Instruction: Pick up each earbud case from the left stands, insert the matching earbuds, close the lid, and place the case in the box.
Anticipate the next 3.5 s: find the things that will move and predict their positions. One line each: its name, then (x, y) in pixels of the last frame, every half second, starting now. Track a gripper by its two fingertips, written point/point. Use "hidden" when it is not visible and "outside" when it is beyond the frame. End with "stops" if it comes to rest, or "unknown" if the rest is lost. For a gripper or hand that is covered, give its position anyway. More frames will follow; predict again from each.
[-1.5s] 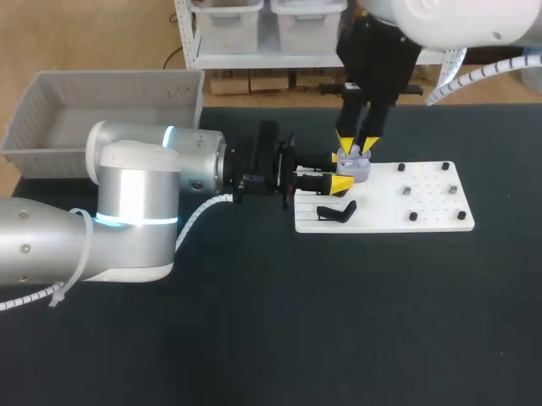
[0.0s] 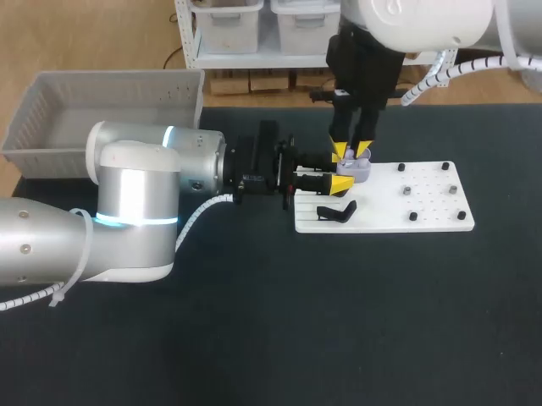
purple earbud case: (353, 165) (353, 165) (353, 165) (353, 165) (353, 165) (354, 166) (350, 161) (345, 154)
robot's left gripper: (352, 168)/(353, 179) (352, 168)/(352, 180) (352, 168)/(352, 180) (352, 168)/(352, 180) (352, 168)/(352, 180) (352, 168)/(352, 180) (352, 168)/(352, 180) (334, 148)/(335, 160)
robot's right gripper: (343, 157)/(353, 156) (342, 160)/(352, 159) (337, 164)/(354, 162) (327, 135)/(383, 135) (348, 129)/(405, 135) (356, 151)/(411, 157) (362, 150)/(419, 157) (386, 127)/(450, 140)

